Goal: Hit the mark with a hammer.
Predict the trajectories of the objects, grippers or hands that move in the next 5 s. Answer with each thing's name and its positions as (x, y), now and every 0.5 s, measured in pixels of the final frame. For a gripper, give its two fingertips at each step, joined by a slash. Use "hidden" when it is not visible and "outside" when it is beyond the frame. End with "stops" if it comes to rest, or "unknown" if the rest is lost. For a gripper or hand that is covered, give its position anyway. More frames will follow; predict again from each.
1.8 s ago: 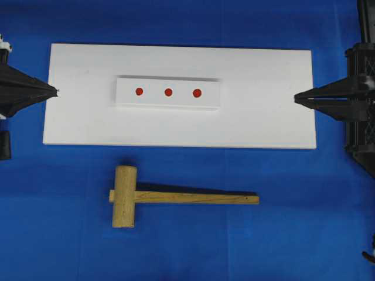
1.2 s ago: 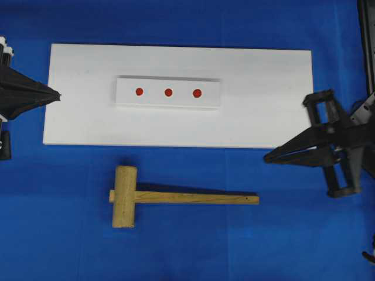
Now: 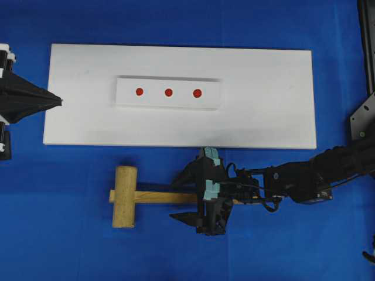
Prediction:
wooden mallet: (183, 197) (183, 197) (187, 201) (187, 198) (185, 143) (181, 116) (175, 103) (174, 98) (175, 96) stops
left gripper: (62, 100)/(62, 105) (62, 100)/(62, 105) (62, 100)/(62, 105) (61, 99)/(61, 104) (61, 99)/(61, 105) (61, 100)/(61, 105) (61, 101)/(61, 105) (61, 91)/(60, 107) (62, 80)/(59, 109) (82, 72)/(82, 104) (104, 68)/(106, 99)
right gripper: (171, 187)/(169, 215) (169, 189)/(169, 205) (169, 194)/(170, 208) (171, 190)/(172, 204) (168, 136)/(168, 149) (164, 109)/(164, 123) (156, 91)/(160, 107) (155, 86)/(160, 102) (155, 82)/(161, 99) stops

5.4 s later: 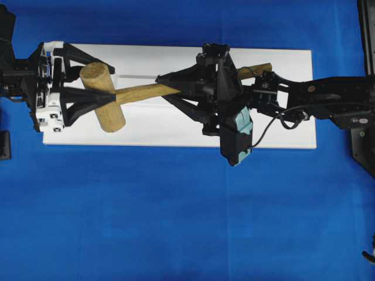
wooden mallet: (175, 93) (175, 93) (174, 94) (175, 97) (175, 99) (175, 101) (175, 102) (178, 103) (182, 105) (211, 101) (217, 82)
left gripper: (115, 70)/(116, 97) (115, 74)/(117, 95) (115, 75)/(117, 96) (114, 78)/(116, 103) (116, 81)/(116, 106) (117, 83)/(117, 110) (117, 84)/(117, 111) (113, 81)/(113, 112) (108, 77)/(108, 113) (73, 76)/(72, 113) (61, 77)/(60, 114)
right gripper: (155, 80)/(161, 97) (156, 81)/(162, 97) (158, 81)/(163, 100) (166, 81)/(171, 115) (160, 85)/(163, 118) (156, 91)/(157, 119) (157, 97)/(156, 108) (162, 98)/(161, 109) (167, 100)/(167, 110) (197, 97)/(195, 108) (204, 79)/(201, 90)

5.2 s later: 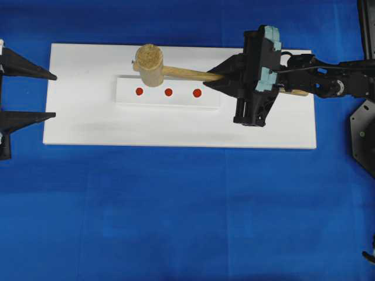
wooden mallet: (220, 75) (205, 74) (196, 83) (205, 86) (228, 81) (230, 92) (241, 95) (253, 99) (262, 92) (262, 88) (233, 93)
right gripper: (206, 73)/(203, 83) (193, 72)/(189, 83) (185, 82)/(182, 91) (194, 84)/(190, 94) (216, 78)/(211, 89) (220, 88)/(216, 98) (233, 92)/(228, 102) (246, 95)/(240, 105) (252, 88)/(246, 99) (248, 85)/(242, 96) (219, 91)/(215, 101)

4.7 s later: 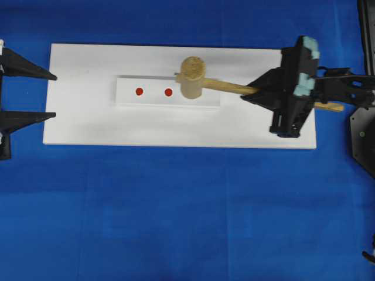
wooden mallet: (260, 89) (215, 95) (187, 102) (187, 102) (187, 102) (187, 102) (186, 103) (183, 105) (179, 108) (173, 103) (167, 111)
left gripper: (57, 78)/(56, 115) (57, 78)/(57, 115) (58, 78)/(57, 115) (77, 77)/(78, 114) (108, 78)/(110, 113) (131, 80)/(134, 111) (132, 85)/(135, 109) (130, 87)/(133, 110) (128, 89)/(131, 110) (119, 89)/(125, 102) (115, 100)/(121, 108)
right gripper: (246, 86)/(240, 97) (201, 94)/(198, 104) (174, 98)/(172, 109) (174, 98)/(172, 109) (174, 98)/(172, 109) (174, 98)/(172, 109) (173, 96)/(171, 112) (171, 93)/(170, 117) (169, 90)/(169, 122) (166, 90)/(170, 124) (166, 88)/(168, 119)

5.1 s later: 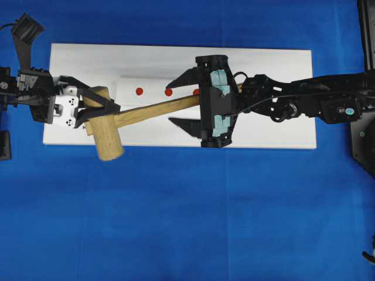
wooden mallet: (166, 112) (165, 114) (167, 112) (198, 106) (203, 124) (204, 145) (192, 176) (184, 197) (182, 197) (184, 197) (186, 197)
left gripper: (114, 101)/(120, 109) (114, 101)/(120, 109) (118, 108)/(120, 112) (92, 96)/(97, 111) (83, 82)/(86, 109) (75, 71)/(78, 106) (74, 69)/(76, 104) stops
right gripper: (166, 87)/(168, 118) (165, 101)/(170, 116) (167, 101)/(171, 115) (195, 98)/(195, 112) (203, 116)/(202, 130) (206, 137)/(204, 151) (190, 168)/(189, 182) (179, 189)/(179, 203) (179, 189)/(179, 202) (181, 187)/(181, 207) (183, 169)/(183, 200)

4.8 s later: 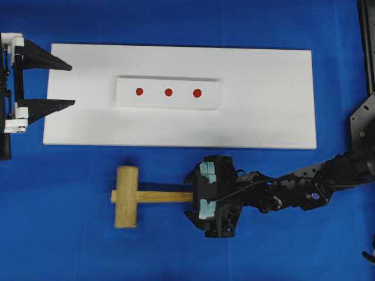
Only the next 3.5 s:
left gripper: (72, 68)/(75, 102) (71, 68)/(74, 102) (70, 67)/(73, 102) (70, 67)/(72, 102) (66, 65)/(69, 100) (60, 69)/(62, 104) (55, 83)/(55, 118) (54, 85)/(54, 120)
right gripper: (183, 183)/(183, 212) (183, 150)/(183, 183) (184, 118)/(183, 153) (212, 90)/(212, 127) (264, 85)/(264, 123) (289, 92)/(289, 129) (292, 95)/(292, 130) (292, 95)/(292, 130)

